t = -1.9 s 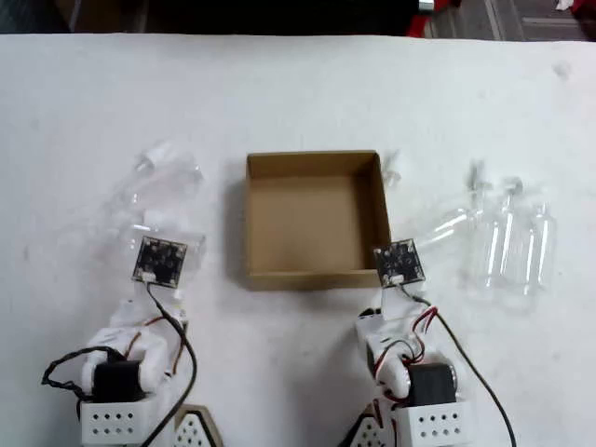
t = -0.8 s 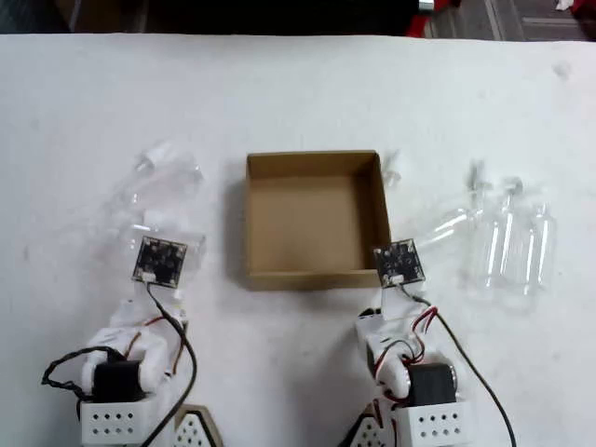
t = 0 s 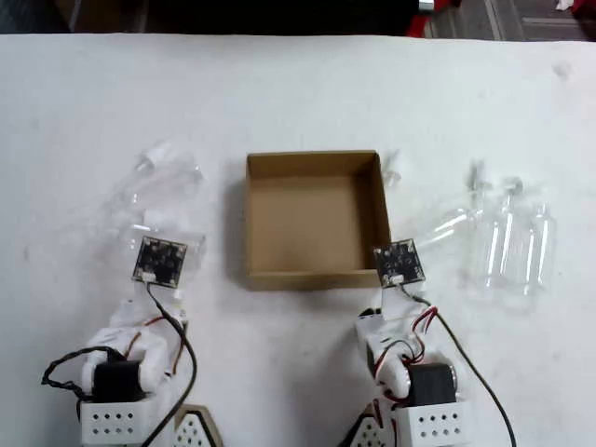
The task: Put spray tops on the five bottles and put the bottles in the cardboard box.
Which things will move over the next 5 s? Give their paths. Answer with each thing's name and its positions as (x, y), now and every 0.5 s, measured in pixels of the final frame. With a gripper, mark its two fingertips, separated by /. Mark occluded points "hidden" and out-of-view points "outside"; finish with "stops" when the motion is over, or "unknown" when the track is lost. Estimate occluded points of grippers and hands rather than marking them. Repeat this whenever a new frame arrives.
left gripper: (179, 296)/(168, 294) (179, 296)/(168, 294) (179, 296)/(168, 294) (179, 296)/(168, 294) (179, 296)/(168, 294) (179, 296)/(168, 294) (179, 296)/(168, 294) (179, 296)/(168, 294) (179, 296)/(168, 294) (179, 296)/(168, 294) (82, 249)/(72, 250)

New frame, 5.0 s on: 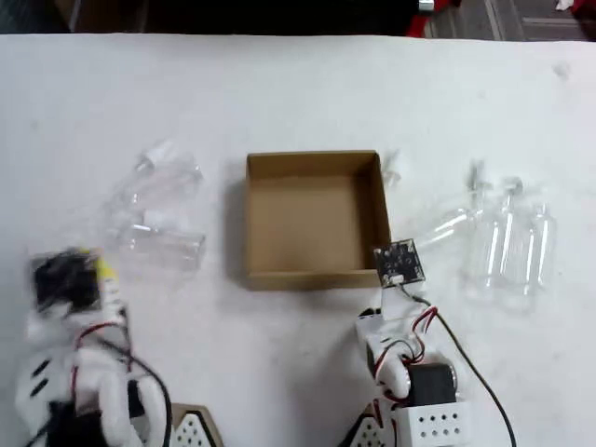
left gripper: (82, 249)/(72, 250) (42, 252)/(33, 253) (36, 244)/(15, 249) (65, 225)/(24, 231) (71, 220)/(32, 224) (72, 228)/(48, 232) (97, 220)/(63, 225) (97, 207)/(71, 233) (118, 210)/(90, 240) (130, 225)/(103, 253) (134, 237)/(108, 263)

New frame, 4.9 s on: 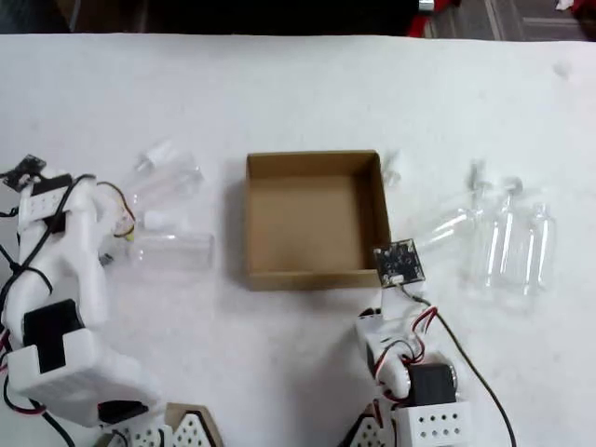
clear plastic bottle: (169, 251) (170, 252) (172, 256) (173, 266) (174, 263) (175, 277) (192, 250) (221, 214) (257, 196) (270, 190) (292, 159)
left gripper: (132, 237)/(107, 262) (143, 236)/(112, 267) (153, 238)/(117, 273) (158, 248)/(123, 279) (150, 243)/(120, 269) (140, 254)/(123, 268) (167, 217)/(149, 227) (215, 159)/(195, 168) (259, 138)/(238, 144) (274, 126)/(253, 130) (301, 102)/(281, 100)

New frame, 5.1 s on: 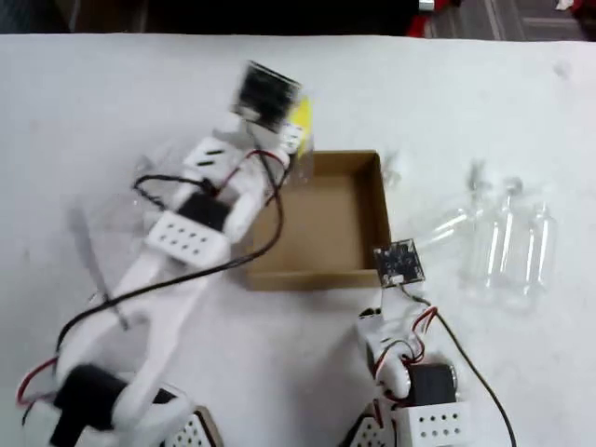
clear plastic bottle: (297, 152) (315, 156) (311, 170) (312, 169) (312, 169) (313, 172) (313, 175) stops
left gripper: (307, 97)/(288, 93) (323, 110)/(303, 102) (325, 132)/(306, 122) (329, 129)/(309, 120) (330, 129)/(309, 120) (333, 138)/(307, 126) (334, 141)/(305, 127) (313, 131)/(280, 118) (244, 129)/(204, 121) (145, 150)/(103, 152) (129, 143)/(87, 149)

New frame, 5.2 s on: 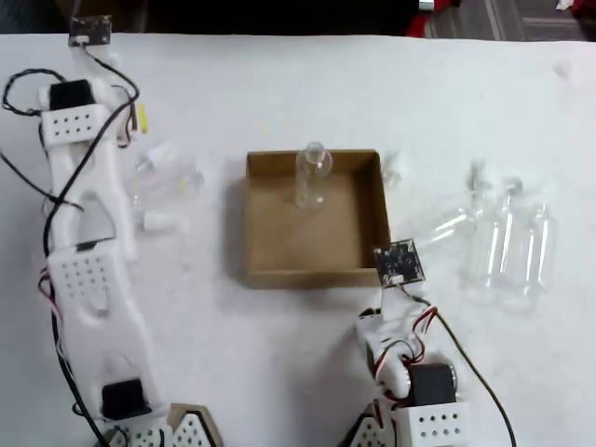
clear plastic bottle: (161, 187) (161, 187) (166, 207) (169, 223) (167, 215) (167, 214) (167, 213) (167, 210) stops
white spray top: (152, 159) (155, 166) (158, 184) (158, 198) (160, 194) (161, 193) (161, 191) stops
white spray top: (154, 222) (154, 222) (155, 241) (158, 256) stops
left gripper: (144, 132)/(102, 140) (162, 155)/(123, 160) (173, 179)/(134, 177) (170, 196)/(136, 189) (165, 187)/(124, 186) (136, 223)/(104, 248) (131, 197)/(109, 240) (129, 184)/(115, 246) (132, 185)/(120, 248) (134, 191)/(122, 248) (131, 200)/(120, 242)

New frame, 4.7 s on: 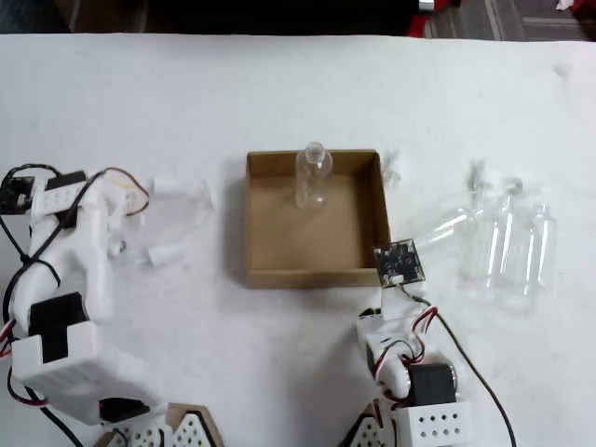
clear plastic bottle: (170, 210) (170, 205) (170, 190) (162, 189) (147, 223) (142, 243) (136, 284) (143, 297) (150, 291) stops
white spray top: (159, 255) (159, 255) (159, 255) (159, 255) (159, 255) hidden (129, 184) stops
left gripper: (133, 194)/(122, 248) (129, 204)/(119, 238) (123, 195)/(114, 218) (121, 172)/(107, 190) (135, 180)/(113, 186) (160, 199)/(136, 193) (148, 198)/(114, 197) (119, 227)/(80, 250) (122, 245)/(85, 281) (142, 236)/(107, 275) (146, 241)/(115, 271)

